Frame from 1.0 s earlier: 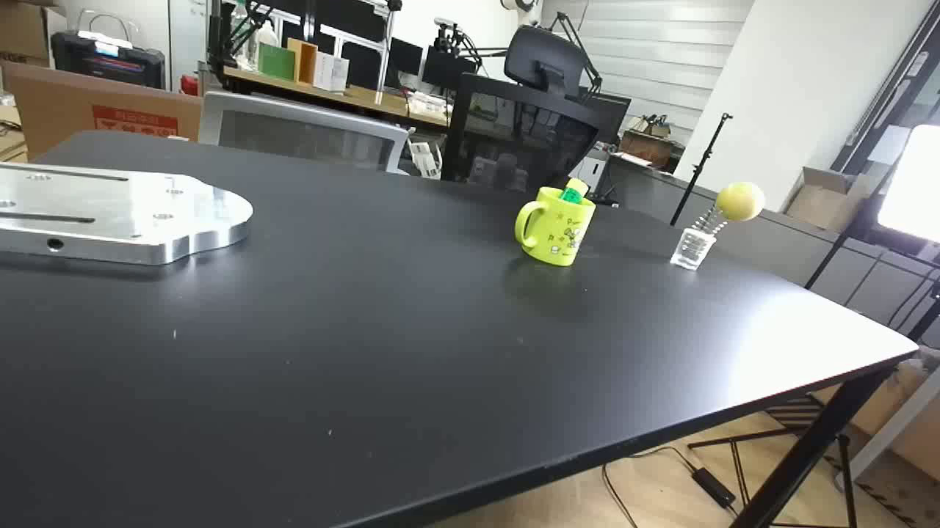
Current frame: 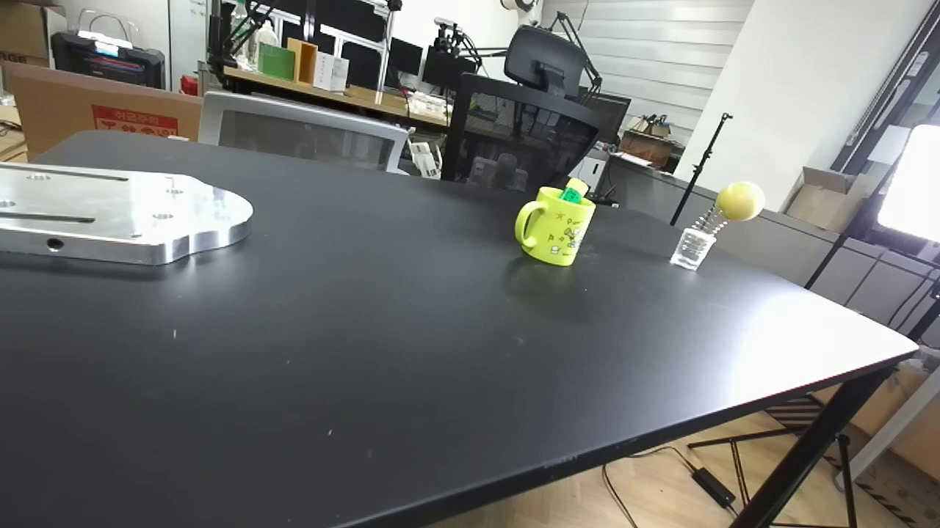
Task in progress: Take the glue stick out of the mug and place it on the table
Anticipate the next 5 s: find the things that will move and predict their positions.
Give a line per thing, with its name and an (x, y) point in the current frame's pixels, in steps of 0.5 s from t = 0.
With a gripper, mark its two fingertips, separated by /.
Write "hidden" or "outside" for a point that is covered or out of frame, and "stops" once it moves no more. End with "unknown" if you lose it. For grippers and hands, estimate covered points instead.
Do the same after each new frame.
green and yellow glue stick: (562, 220) (562, 220) (562, 220) (562, 220) (562, 220) (562, 220) (562, 220) (562, 220) (562, 220) (566, 216) (589, 192)
black two-finger gripper: outside outside outside (868, 57)/(902, 97) (807, 77)/(842, 111) (698, 102)/(740, 128) (632, 123)/(677, 145) (599, 146)/(643, 168) (567, 170)/(610, 190) (562, 176)/(596, 192) (590, 155)/(614, 164)

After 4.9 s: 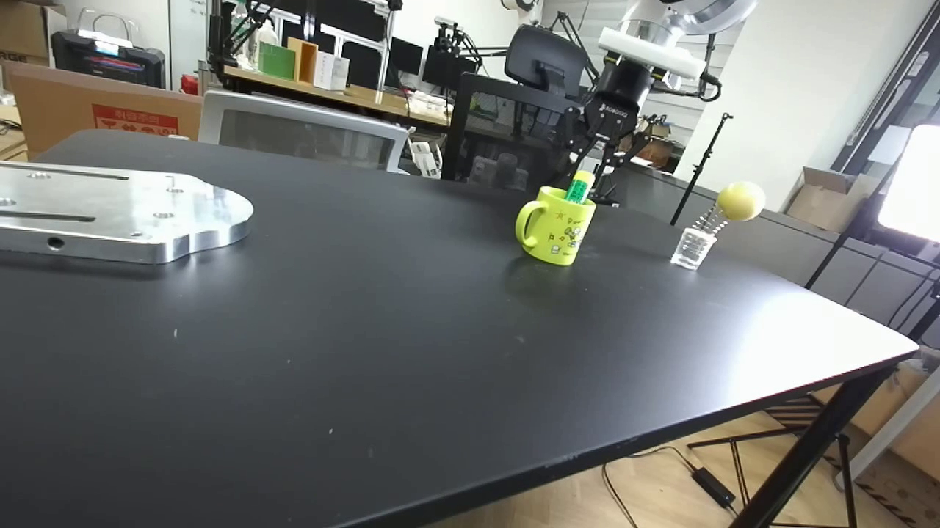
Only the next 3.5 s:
green and yellow glue stick: (570, 211) (642, 140) (702, 97) (724, 100) (710, 126) (702, 154) (701, 182) (702, 211)
black two-finger gripper: (571, 173)/(595, 183) (642, 103)/(667, 110) (700, 62)/(727, 65) (723, 67)/(749, 70) (712, 97)/(733, 101) (706, 129)/(723, 135) (705, 159)/(721, 165) (705, 189)/(720, 196)

